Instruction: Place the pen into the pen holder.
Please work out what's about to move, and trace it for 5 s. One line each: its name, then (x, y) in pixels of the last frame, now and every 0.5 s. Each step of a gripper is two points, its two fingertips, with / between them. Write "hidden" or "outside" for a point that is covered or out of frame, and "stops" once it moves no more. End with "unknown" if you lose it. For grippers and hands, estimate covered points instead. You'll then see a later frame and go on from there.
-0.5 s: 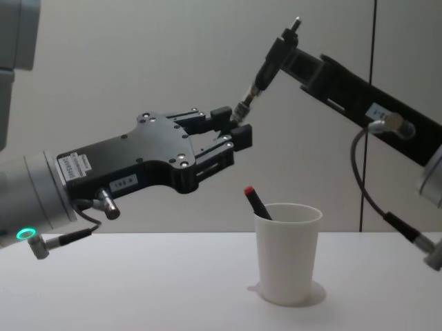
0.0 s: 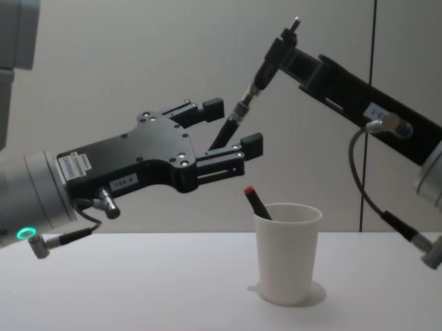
black retractable pen: (251, 90) (272, 96) (293, 102) (313, 110) (333, 120) (352, 129) (335, 133) (319, 172) (302, 211) (286, 250) (286, 250)
right gripper: (274, 50)/(287, 40) (289, 57)/(301, 47) (304, 65)/(315, 54) (320, 75)/(330, 65) (336, 88)/(345, 78) (353, 100)/(360, 90) (336, 103)/(345, 94) (320, 109)/(344, 103) (304, 116)/(344, 113) (288, 123)/(343, 122) (289, 122)/(346, 121)

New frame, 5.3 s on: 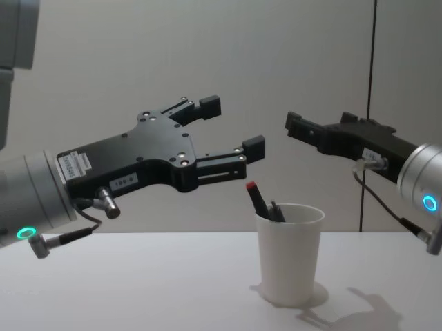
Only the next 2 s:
left gripper: (218, 105)/(262, 147) (218, 105)/(262, 146) (207, 115)/(257, 148) (197, 124)/(251, 151) (191, 130)/(248, 152)
right gripper: (289, 121)/(346, 121) (296, 126)/(353, 124) (329, 148)/(387, 145) (361, 170)/(421, 167) (381, 183)/(441, 179)

